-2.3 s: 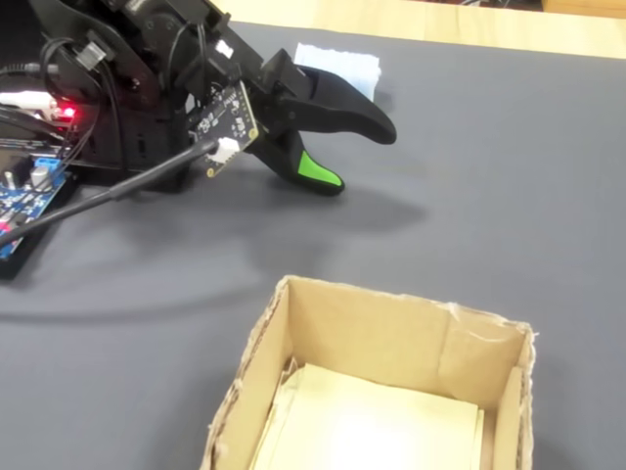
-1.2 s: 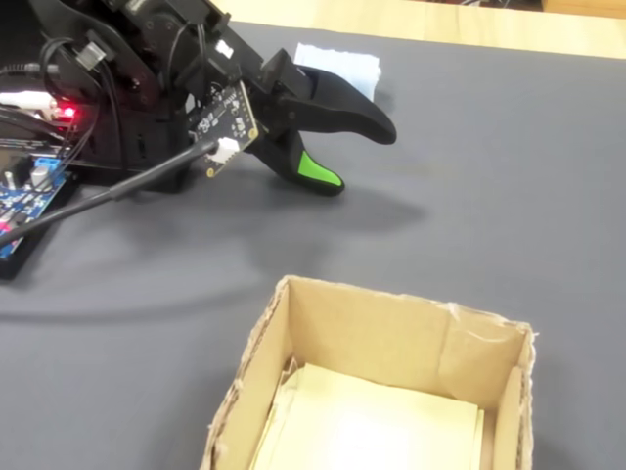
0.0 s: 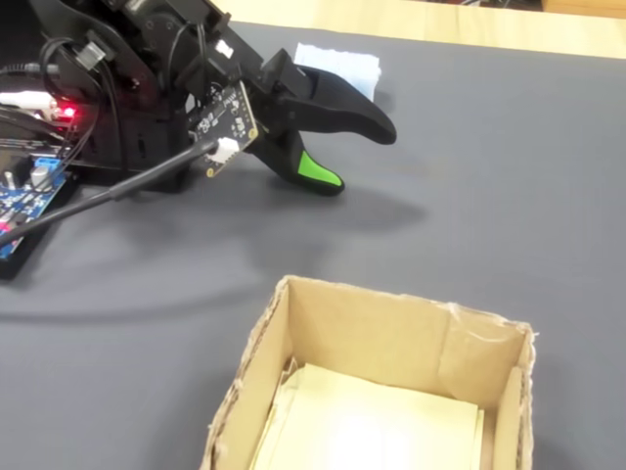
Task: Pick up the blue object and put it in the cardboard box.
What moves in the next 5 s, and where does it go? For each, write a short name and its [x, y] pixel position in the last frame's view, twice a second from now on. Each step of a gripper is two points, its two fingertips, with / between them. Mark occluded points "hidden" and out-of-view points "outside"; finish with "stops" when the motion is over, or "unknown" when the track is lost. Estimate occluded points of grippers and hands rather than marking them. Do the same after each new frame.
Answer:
light blue thread spool: [336, 76] [336, 76] [336, 76] [336, 76] [336, 76] [336, 76] [335, 80] [361, 77] [394, 85] [419, 103] [433, 117]
black robot gripper: [340, 188]/[392, 138] [336, 192]/[392, 147] [303, 185]/[372, 156] [317, 123]/[382, 76] [331, 80]/[352, 80] [345, 37]/[322, 83] [344, 68]/[324, 102] [370, 72]/[352, 100] [398, 89]/[395, 93] [416, 120]/[438, 89] [424, 145]/[460, 94]

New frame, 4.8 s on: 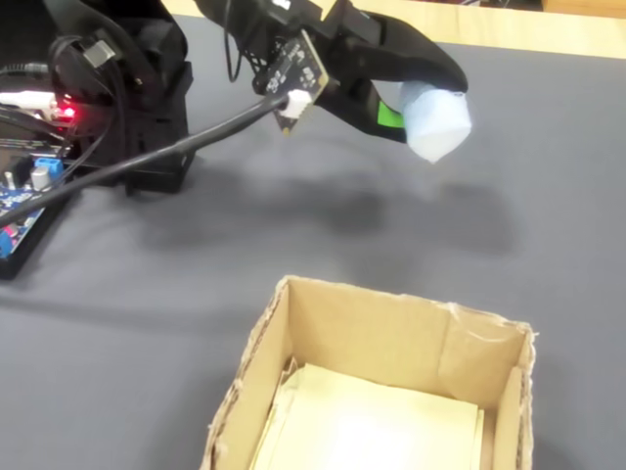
light blue thread spool: [433, 115] [431, 120] [429, 178] [396, 304] [392, 378] [401, 450] stops
black robot gripper: [427, 138]/[464, 86] [419, 156]/[455, 105] [409, 209]/[445, 173] [384, 328]/[403, 320] [376, 352]/[395, 339] [386, 336]/[409, 305] [417, 247]/[454, 186] [426, 172]/[467, 98] [399, 152]/[439, 83] [375, 156]/[416, 93] [342, 183]/[394, 132]

